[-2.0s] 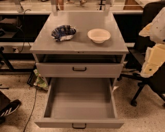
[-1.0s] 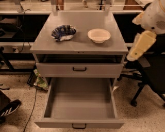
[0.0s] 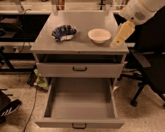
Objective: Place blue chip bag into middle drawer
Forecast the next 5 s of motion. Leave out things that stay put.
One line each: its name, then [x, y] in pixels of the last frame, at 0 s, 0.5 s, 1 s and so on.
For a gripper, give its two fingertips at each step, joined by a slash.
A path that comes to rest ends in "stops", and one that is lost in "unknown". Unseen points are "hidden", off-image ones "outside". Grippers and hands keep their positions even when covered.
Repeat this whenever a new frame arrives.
blue chip bag: [64, 33] [64, 33] [64, 33] [64, 33] [64, 33] [64, 33] [64, 33] [64, 33] [64, 33] [67, 31] [74, 28]
robot gripper: [113, 46]/[119, 14] [103, 42]/[112, 13] [90, 36]/[100, 12] [81, 33]/[91, 11] [75, 34]/[85, 13] [68, 34]/[78, 16] [61, 35]/[71, 20] [57, 36]/[66, 23] [59, 34]/[64, 26] [65, 30]/[67, 27] [72, 27]/[74, 24]

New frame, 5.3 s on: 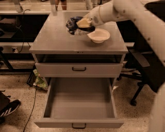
blue chip bag: [80, 26] [86, 31] [85, 32] [84, 45] [84, 60] [85, 70] [84, 75] [85, 85] [84, 92] [82, 97] [81, 101]
robot gripper: [77, 24]/[78, 23] [83, 29]/[84, 26] [81, 30]/[82, 27] [81, 43]/[84, 38] [82, 58]/[85, 52] [83, 68]/[86, 62] [82, 73]/[85, 66] [84, 84]/[85, 78] [83, 90]/[84, 85] [81, 95]/[83, 90] [81, 99]/[82, 94]

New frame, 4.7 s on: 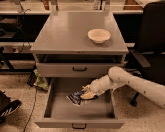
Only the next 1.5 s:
blue chip bag: [81, 98] [81, 102] [82, 105] [82, 108]
robot gripper: [80, 96]/[82, 91] [81, 100]/[82, 95] [81, 104]/[82, 99] [81, 106]/[82, 102]

